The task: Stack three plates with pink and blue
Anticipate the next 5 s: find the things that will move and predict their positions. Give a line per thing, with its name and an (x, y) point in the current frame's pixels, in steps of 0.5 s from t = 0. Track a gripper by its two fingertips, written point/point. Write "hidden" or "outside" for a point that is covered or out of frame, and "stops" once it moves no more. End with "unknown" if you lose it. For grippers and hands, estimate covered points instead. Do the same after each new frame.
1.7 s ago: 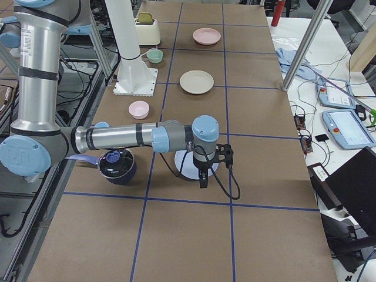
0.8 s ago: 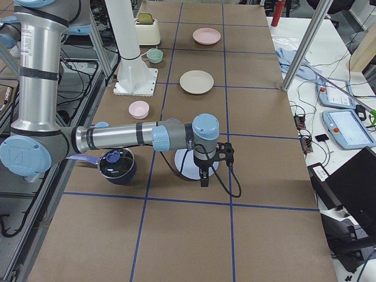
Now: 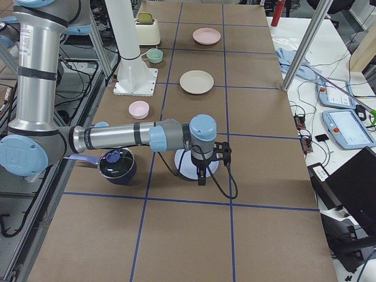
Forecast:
pink plate: (207, 36) (207, 36) (207, 36) (207, 36) (207, 36) (207, 36) (205, 37) (204, 37) (203, 40) (203, 46) (203, 52)
robot's left gripper: outside/(215, 2) (216, 6)/(212, 10) (209, 19)/(206, 22) (208, 23)/(205, 27) (208, 26)/(206, 29) (208, 29)/(205, 32) (207, 31)/(205, 34) (206, 33)/(206, 33) (206, 31)/(206, 31) (206, 31)/(206, 31) (202, 45)/(202, 45)
robot's right gripper: (200, 163)/(201, 182) (196, 164)/(196, 183) (193, 162)/(192, 182) (194, 159)/(193, 179) (195, 157)/(196, 177) (195, 156)/(196, 176) stops

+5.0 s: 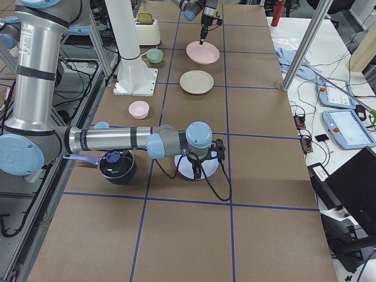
pink plate: (203, 52) (200, 60) (198, 67) (195, 75) (195, 76) (195, 78) (196, 79) stops
robot's left gripper: (201, 47)/(201, 47) (193, 61)/(193, 61) (192, 66)/(192, 66) (194, 68)/(194, 68) (194, 69)/(194, 69) (194, 69)/(194, 70) (195, 66)/(195, 67) (203, 56)/(203, 56) (210, 50)/(210, 51) stops
robot's right gripper: (194, 154)/(196, 174) (194, 154)/(196, 173) (194, 153)/(196, 172) (194, 152)/(197, 171) (194, 152)/(197, 171) (194, 152)/(197, 171) (194, 151)/(196, 169) (196, 149)/(195, 165) (193, 161)/(191, 178) (193, 167)/(190, 183) (193, 173)/(191, 182)

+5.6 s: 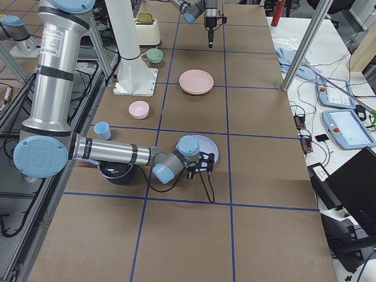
blue plate: (197, 153) (213, 126) (215, 101) (214, 80) (208, 79) (203, 78) (198, 77) (197, 79) stops
robot's left gripper: (210, 49)/(210, 50) (211, 48)/(211, 49) (212, 44)/(212, 46) (212, 44)/(211, 45) (212, 45)/(212, 46) (212, 45)/(212, 46) (212, 45)/(211, 46) (212, 45)/(211, 46) (214, 42)/(213, 43) (216, 30)/(213, 32) (217, 15)/(214, 18)
robot's right gripper: (193, 171)/(193, 172) (206, 143)/(206, 143) (215, 111)/(215, 112) (206, 92)/(206, 93) (197, 87)/(196, 88) (194, 87)/(194, 88) (193, 87)/(193, 88) (195, 83)/(192, 92) (200, 87)/(195, 100) (203, 115)/(200, 129) (199, 146)/(197, 163)

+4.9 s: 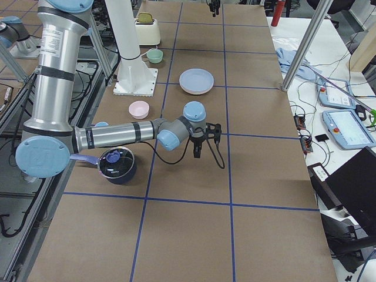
robot's left gripper: (217, 17)/(213, 20) (218, 9)/(214, 11) (217, 4)/(213, 7) outside/(213, 4) stops
robot's right gripper: (200, 140)/(199, 156) (194, 164)/(193, 182) (189, 170)/(189, 189) (189, 173)/(189, 192) (192, 173)/(194, 192) (200, 174)/(204, 193) stops

